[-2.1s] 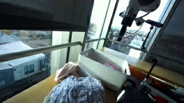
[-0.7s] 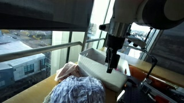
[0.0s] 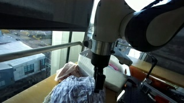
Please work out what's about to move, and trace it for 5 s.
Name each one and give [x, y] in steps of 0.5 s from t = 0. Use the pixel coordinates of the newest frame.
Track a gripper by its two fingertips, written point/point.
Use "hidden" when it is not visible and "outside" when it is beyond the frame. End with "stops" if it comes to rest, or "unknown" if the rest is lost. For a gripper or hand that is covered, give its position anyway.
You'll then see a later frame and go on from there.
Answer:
blue checked shirt: [78, 91] [78, 91] [78, 91] [81, 89] [88, 72] [97, 38] [108, 16] [119, 16] [121, 14] [118, 13] [115, 22]
dark teal garment: hidden hidden hidden hidden [82, 89] [91, 63] [104, 41] [116, 38] [118, 37] [116, 39] [115, 46]
gripper: [96, 77]/[96, 91] [87, 83]/[86, 97] [86, 91]/outside [87, 90]/[86, 96] [94, 69]/[94, 70] [102, 38]/[102, 38] [117, 9]/[117, 9] [127, 12]/[127, 12] [124, 16]/[124, 16] [121, 14]/[121, 13] [119, 21]/[119, 21]

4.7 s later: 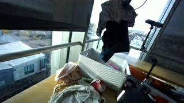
blue checked shirt: [117, 13] [115, 27] [108, 60] [107, 65] [107, 65] [107, 65] [107, 65] [107, 65] [107, 65] [107, 65] hidden
dark teal garment: [116, 39] [115, 49] hidden hidden hidden hidden hidden hidden hidden hidden hidden
gripper: [120, 14]/[121, 14] [118, 26]/[118, 25] [117, 28]/[118, 27] [116, 37]/[120, 38] [119, 67]/[129, 77] [117, 76]/[129, 89] [105, 69]/[115, 82] [97, 72]/[105, 85] [94, 84]/[102, 97] [92, 82]/[97, 93] [92, 82]/[93, 85]

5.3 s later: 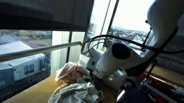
red plush radish: [93, 82] [91, 71] [96, 49] [104, 38] [105, 50] [106, 59] hidden [106, 59] hidden hidden hidden
cream knitted cloth: [76, 93] [76, 93] [76, 93] [76, 93] [76, 93] [76, 93] [76, 93] [76, 93] [76, 93] [80, 95] [87, 95]
gripper: [91, 81]/[91, 82] [87, 71]/[87, 71] [92, 37]/[93, 37] [103, 30]/[103, 31] [102, 32]/[102, 37] [101, 49]/[104, 58] [95, 68]/[100, 81] [79, 69]/[79, 81] [80, 82]/[80, 94] [86, 90]/[87, 101] [93, 98]/[94, 102]

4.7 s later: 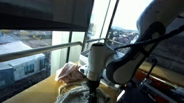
cream knitted cloth: [82, 96] [92, 94] [98, 73] [105, 45] [109, 39] [106, 49] [100, 58] stops
gripper: [89, 96]/outside [97, 96]/[97, 98] [100, 72]/[100, 72] [105, 36]/[105, 36] [110, 35]/[110, 35] [108, 40]/[108, 41] [106, 33]/[105, 36] [99, 35]/[98, 39] [90, 45]/[92, 53] [83, 50]/[86, 59] [78, 52]/[82, 63]

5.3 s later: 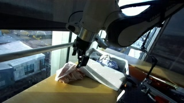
pale pink cloth: [70, 73] [70, 73] [69, 74] [70, 73] [73, 70] [78, 58] [88, 41] [106, 28] [116, 28] [112, 47] [109, 61]
gripper: [74, 55]/[78, 67] [66, 60]/[69, 70] [67, 63]/[69, 73] [69, 69]/[70, 74] [74, 68]/[74, 69] [81, 53]/[82, 54] [94, 20]/[94, 21] [116, 4]/[116, 4] [123, 19]/[123, 19] [120, 32]/[120, 32] [119, 31]/[120, 32]

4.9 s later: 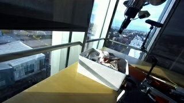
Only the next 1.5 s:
gripper: [119, 33]/[120, 33] [121, 29]/[122, 30] stops

